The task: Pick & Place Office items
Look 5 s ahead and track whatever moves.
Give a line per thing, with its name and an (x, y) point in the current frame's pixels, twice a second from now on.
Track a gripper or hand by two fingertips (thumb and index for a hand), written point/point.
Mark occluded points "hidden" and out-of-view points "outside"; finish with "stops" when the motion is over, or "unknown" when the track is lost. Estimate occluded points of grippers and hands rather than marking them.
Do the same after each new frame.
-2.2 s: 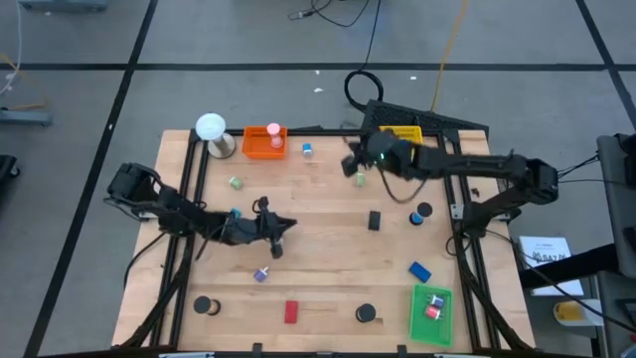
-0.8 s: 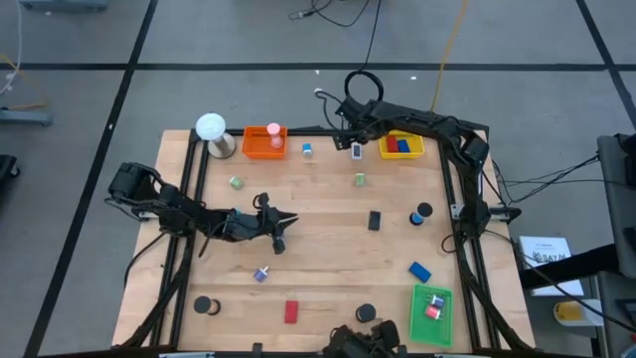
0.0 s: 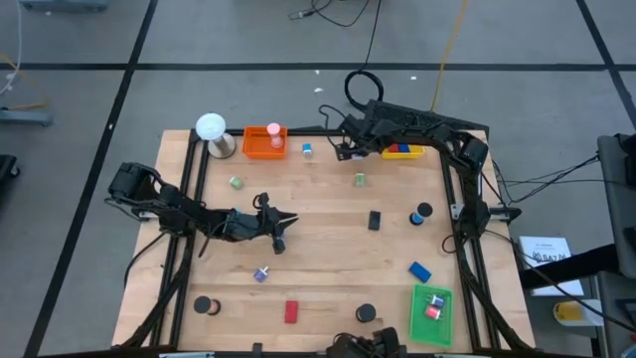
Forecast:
small white and gray box: (357, 151) hidden hidden hidden hidden (391, 134) (399, 136) hidden hidden hidden hidden
robot's right gripper: (347, 152)/(365, 148) (349, 156)/(363, 152) (351, 157)/(360, 155) (353, 152)/(362, 150) (385, 139)/(395, 136) (397, 136)/(406, 133) (403, 140)/(411, 138) (407, 146)/(416, 143) (406, 149)/(414, 146) (406, 147)/(418, 143) (395, 149)/(400, 146)

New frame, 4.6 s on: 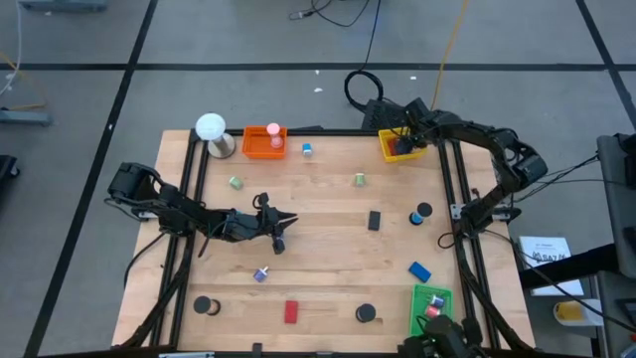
robot's right gripper: (406, 145)/(418, 141) (393, 155)/(396, 153) (393, 161)/(393, 161) (386, 156)/(387, 156) (380, 154)/(381, 154) (353, 167)/(353, 167) (363, 175)/(366, 173) (349, 172)/(356, 168) (349, 176)/(362, 169) (351, 180)/(363, 174) (353, 181)/(358, 177)

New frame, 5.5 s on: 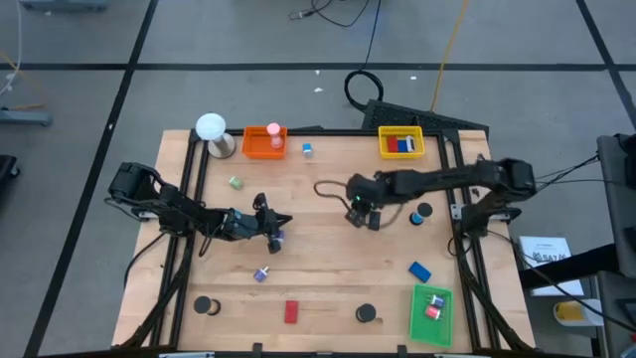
robot's right gripper: (355, 204)/(359, 199) (373, 243)/(376, 235) (406, 290)/(409, 283) (424, 302)/(428, 294) (423, 303)/(428, 296) (422, 301)/(427, 292) (423, 300)/(426, 294) (414, 297)/(414, 297) (376, 289)/(375, 288) (346, 267)/(346, 266) (343, 220)/(343, 219)

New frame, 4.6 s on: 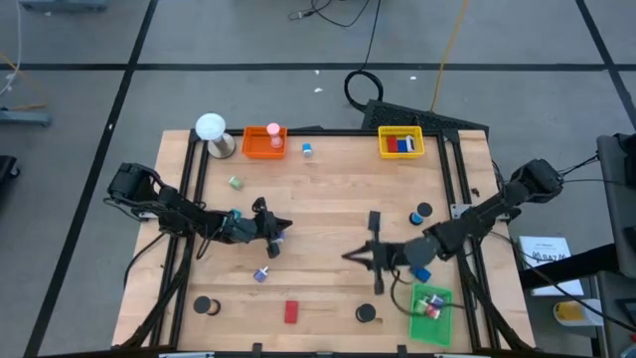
robot's left gripper: (292, 222)/(293, 223) (294, 218)/(294, 219) (276, 225)/(277, 226) (248, 252)/(249, 252) (235, 286)/(235, 286) (207, 293)/(207, 293) (195, 298)/(199, 305) (201, 292)/(211, 313) (201, 292)/(210, 314) (203, 294)/(209, 308) (227, 220)/(235, 232)
robot's right gripper: (342, 256)/(342, 255) (347, 213)/(347, 212) (357, 202)/(357, 201) (357, 202)/(357, 202) (358, 210)/(358, 210) stops

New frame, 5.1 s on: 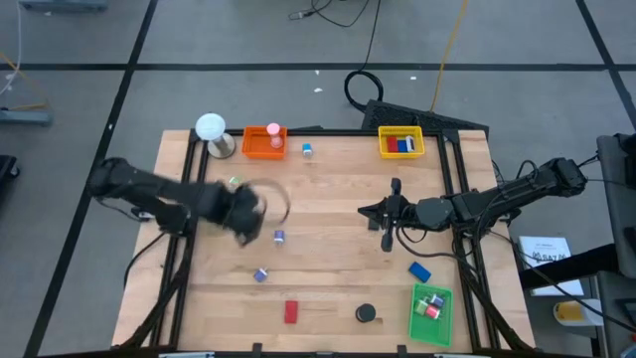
robot's left gripper: (234, 206)/(242, 218) (248, 169)/(256, 179) (250, 164)/(259, 173) (251, 165)/(260, 174) (253, 164)/(262, 173) (253, 165)/(263, 180) (256, 165)/(262, 182) (259, 167)/(261, 184) (258, 170)/(260, 182) (251, 161)/(251, 174) (247, 130)/(248, 142)

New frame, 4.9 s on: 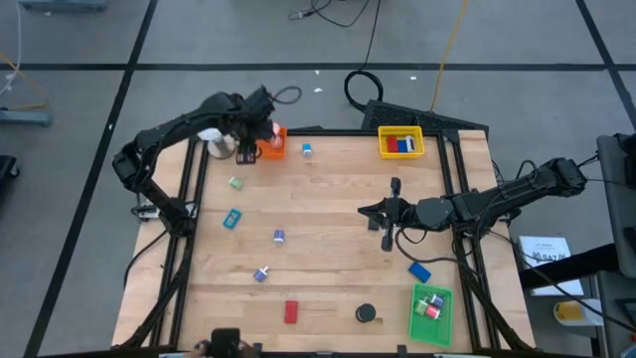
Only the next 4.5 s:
hand on the left: (208, 356)/(203, 346) (206, 336)/(202, 325) (217, 325)/(214, 315) (225, 320)/(221, 310) (224, 319)/(220, 309) (222, 318)/(217, 308) (223, 317)/(216, 306) (223, 318)/(214, 307) outside outside
robot's left gripper: (250, 135)/(250, 147) (249, 123)/(249, 135) (255, 125)/(254, 136) (259, 125)/(258, 136) (260, 123)/(259, 135) (257, 125)/(256, 136) (256, 123)/(255, 137) (255, 117)/(255, 133) (253, 112)/(256, 127) (267, 147)/(268, 150)

